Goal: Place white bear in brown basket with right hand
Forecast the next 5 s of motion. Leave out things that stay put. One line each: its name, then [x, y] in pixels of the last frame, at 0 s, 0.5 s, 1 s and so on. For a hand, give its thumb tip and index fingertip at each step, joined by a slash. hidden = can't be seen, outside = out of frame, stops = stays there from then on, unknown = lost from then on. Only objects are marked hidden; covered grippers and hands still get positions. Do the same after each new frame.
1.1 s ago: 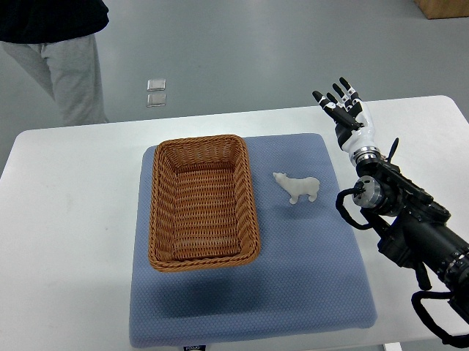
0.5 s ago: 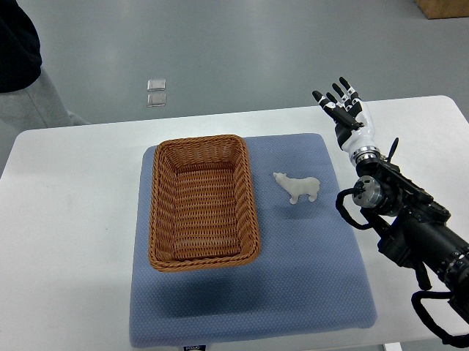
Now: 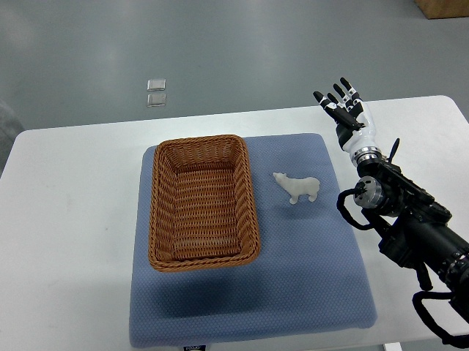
white toy bear: [298, 187] [298, 187] [298, 187] [298, 187] [298, 187] [298, 187] [298, 187] [298, 187] [298, 187] [296, 171] [267, 140]
white and black robot hand: [323, 103]/[342, 79] [325, 102]/[344, 77] [331, 82]/[351, 55] [309, 81]/[313, 37] [294, 120]/[267, 70] [309, 175]/[262, 139] [310, 200]/[270, 165] [308, 201]/[275, 172] [305, 198]/[282, 174] [302, 181]/[287, 159] [273, 150]/[257, 128]

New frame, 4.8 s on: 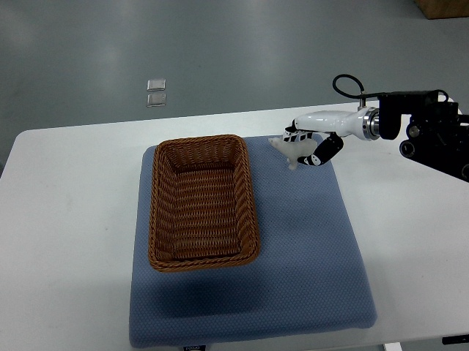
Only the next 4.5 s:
white toy bear: [295, 150] [227, 126] [170, 171] [177, 191] [187, 192] [188, 196] stops
white and black robot hand: [300, 160]/[285, 138] [236, 136]/[217, 113] [179, 181]/[159, 161] [185, 201]/[165, 182] [195, 202]/[175, 182] [201, 204]/[173, 182] [207, 207]/[171, 183] [208, 155]/[189, 108] [257, 109]/[270, 66] [304, 99]/[325, 71]

